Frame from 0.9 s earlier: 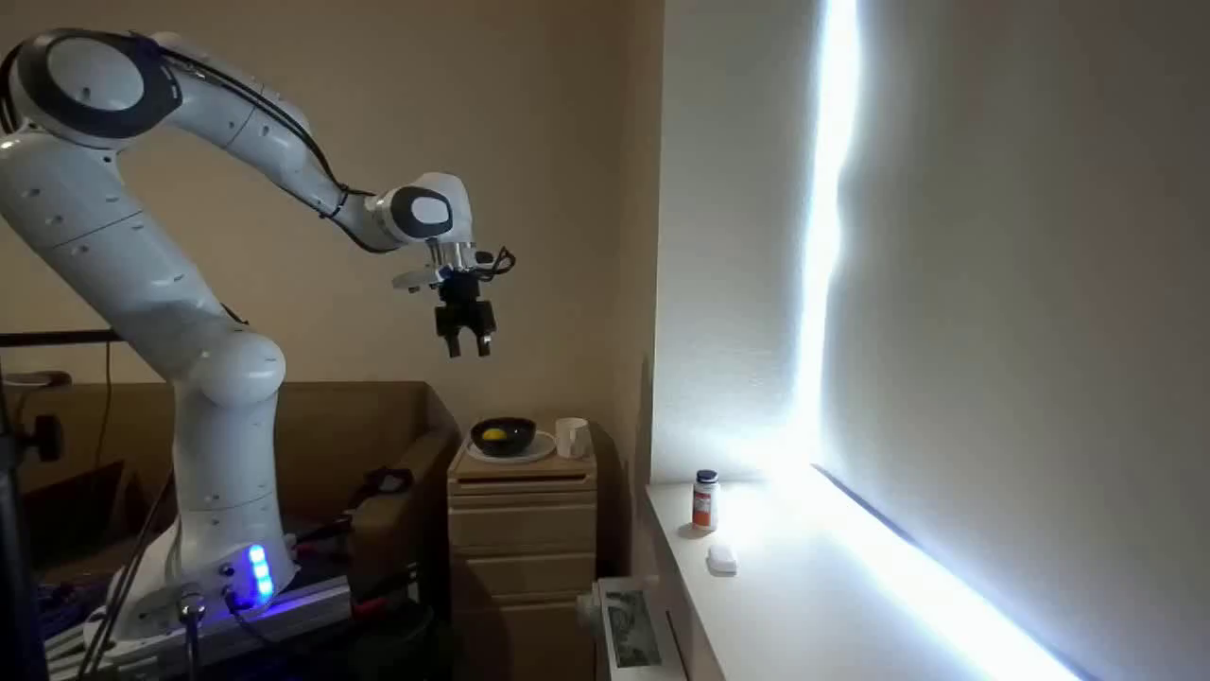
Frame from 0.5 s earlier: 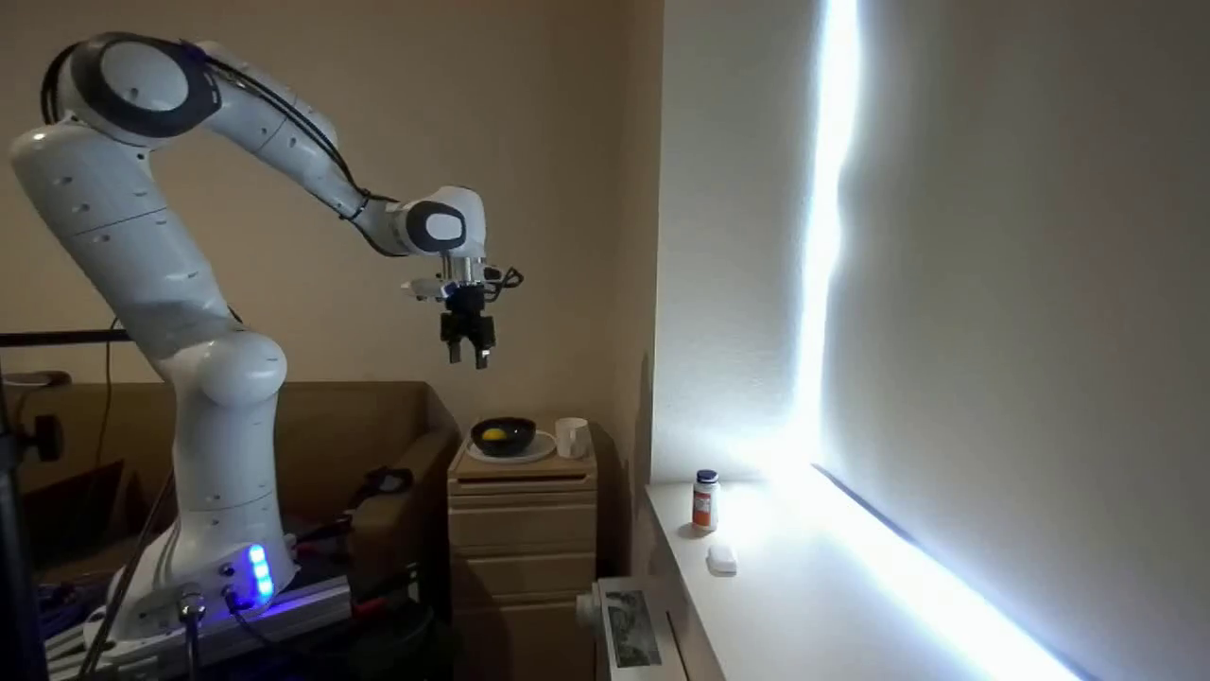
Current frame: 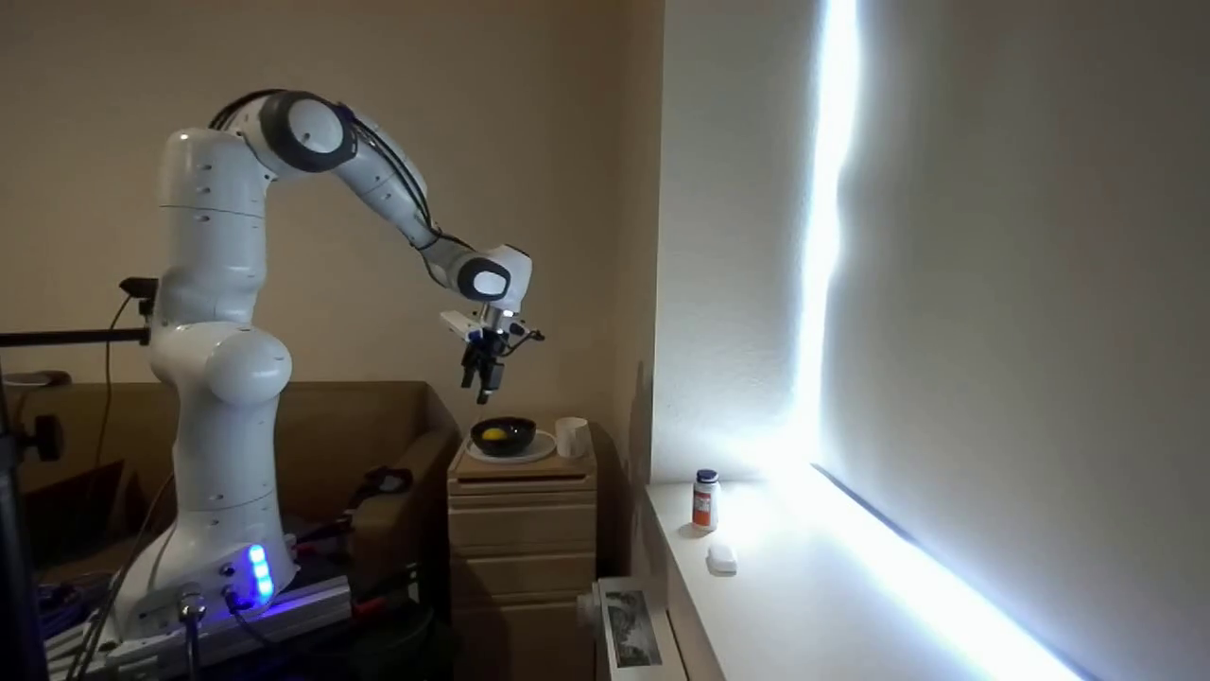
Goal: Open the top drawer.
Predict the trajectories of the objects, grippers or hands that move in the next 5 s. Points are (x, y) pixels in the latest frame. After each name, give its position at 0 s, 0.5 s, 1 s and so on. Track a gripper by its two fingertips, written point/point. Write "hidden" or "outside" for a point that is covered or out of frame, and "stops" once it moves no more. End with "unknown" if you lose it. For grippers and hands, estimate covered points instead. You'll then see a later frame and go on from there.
gripper: (482, 404)/(467, 389) (487, 409)/(473, 394) (488, 446)/(486, 431) (490, 459)/(493, 443) (494, 469)/(499, 452) (498, 487)/(506, 470) (503, 489)/(510, 473) (505, 488)/(513, 471) (506, 489)/(513, 472) (502, 498)/(509, 481) (508, 502)/(513, 485)

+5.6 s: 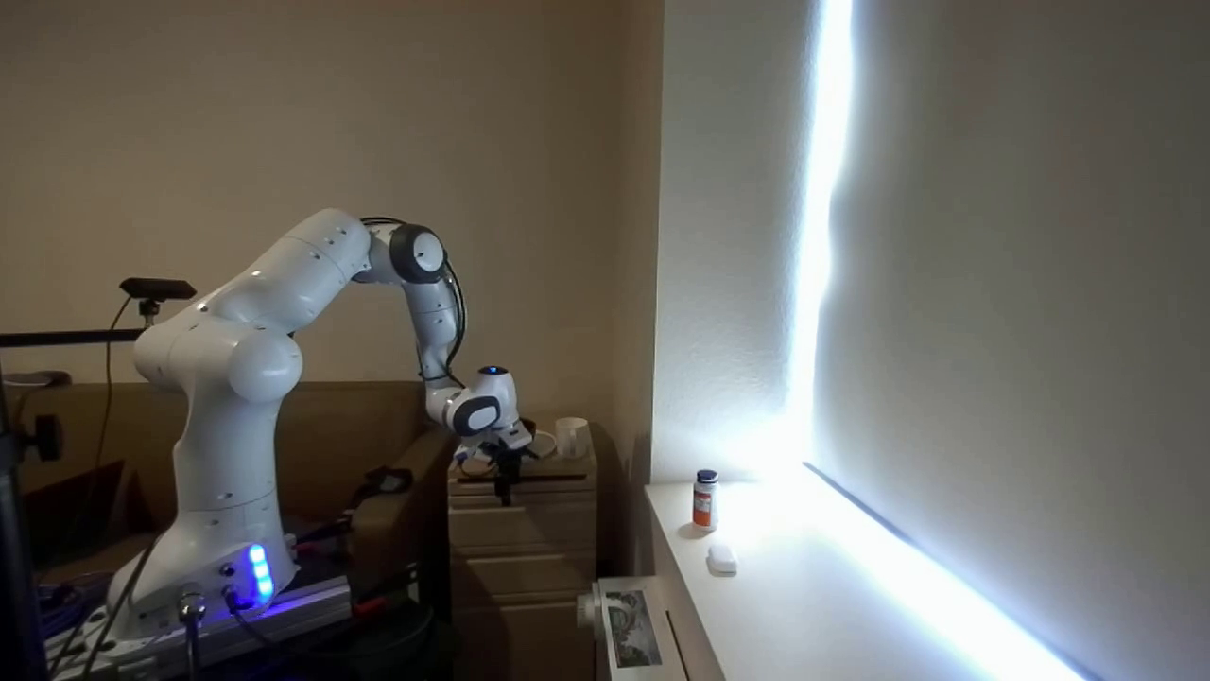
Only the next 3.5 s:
shallow light wooden drawer: (522, 492) (522, 492) (522, 492) (522, 492) (522, 492) (521, 497) (519, 504) (513, 521)
gripper: (508, 504)/(516, 484) (510, 504)/(517, 480) (512, 501)/(516, 477) (512, 506)/(508, 482) (512, 508)/(509, 484) (506, 512)/(507, 489) (493, 535)/(502, 512) (475, 568)/(493, 545)

